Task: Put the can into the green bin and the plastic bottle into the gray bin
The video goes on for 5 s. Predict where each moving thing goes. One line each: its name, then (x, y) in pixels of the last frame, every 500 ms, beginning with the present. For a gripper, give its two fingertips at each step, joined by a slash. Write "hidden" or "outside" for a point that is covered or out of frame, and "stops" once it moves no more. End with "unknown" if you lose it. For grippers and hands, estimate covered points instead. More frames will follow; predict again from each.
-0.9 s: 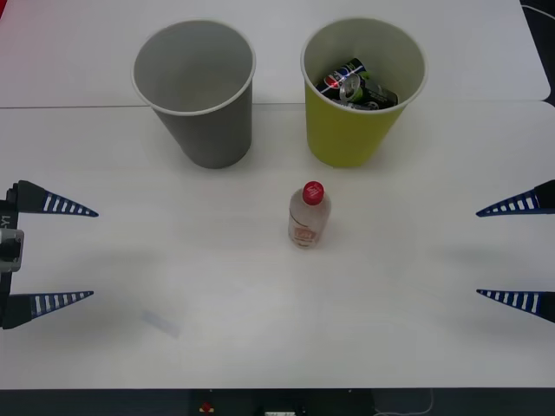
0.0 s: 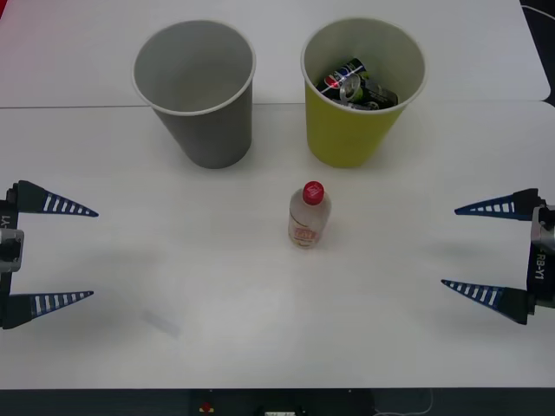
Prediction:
clear plastic bottle with red cap: (310, 216) (310, 216) (310, 216) (310, 216) (310, 216) (310, 216) (310, 216) (312, 213) (320, 209) (345, 204) (369, 182)
robot's right gripper: (446, 279)/(458, 214) (413, 269)/(435, 211) (373, 261)/(403, 210) (335, 250)/(374, 207) (311, 237)/(351, 200) (293, 228)/(332, 194) (285, 220)/(318, 192) (297, 210)/(304, 204) (300, 207)/(307, 200) (322, 205)/(327, 197) (358, 194)/(363, 185)

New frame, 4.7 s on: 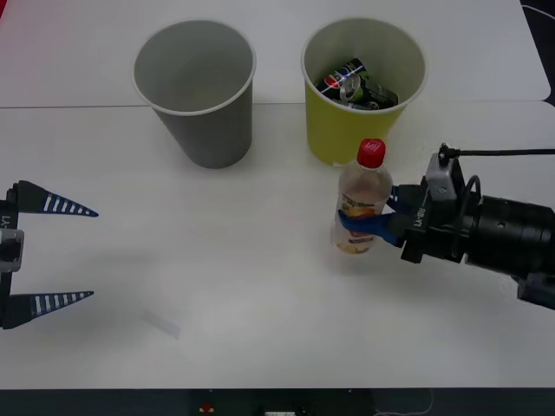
clear plastic bottle with red cap: (362, 200) (375, 165) (361, 109) (313, 49) (257, 18) (221, 30) (200, 64) (192, 85) (196, 89) stops
robot's right gripper: (342, 203)/(346, 194) (358, 177)/(363, 169) (340, 112)/(347, 104) (289, 45)/(297, 38) outside (181, 4)/outside (166, 19)/(186, 3) (154, 26)/outside (216, 15)/outside (293, 75)/(319, 20) (355, 155)/(372, 86)

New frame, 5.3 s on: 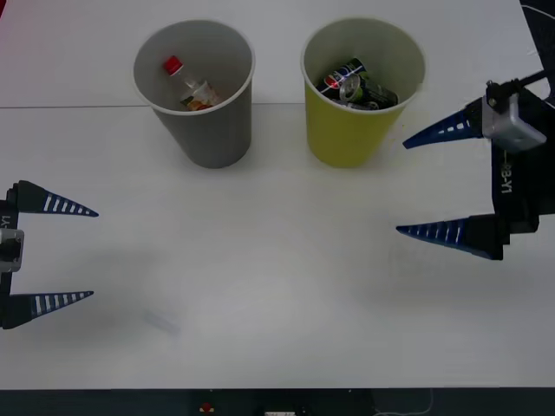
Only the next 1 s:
robot's right gripper: (399, 217)/(406, 141) (428, 269)/(430, 190) (440, 288)/(445, 211)

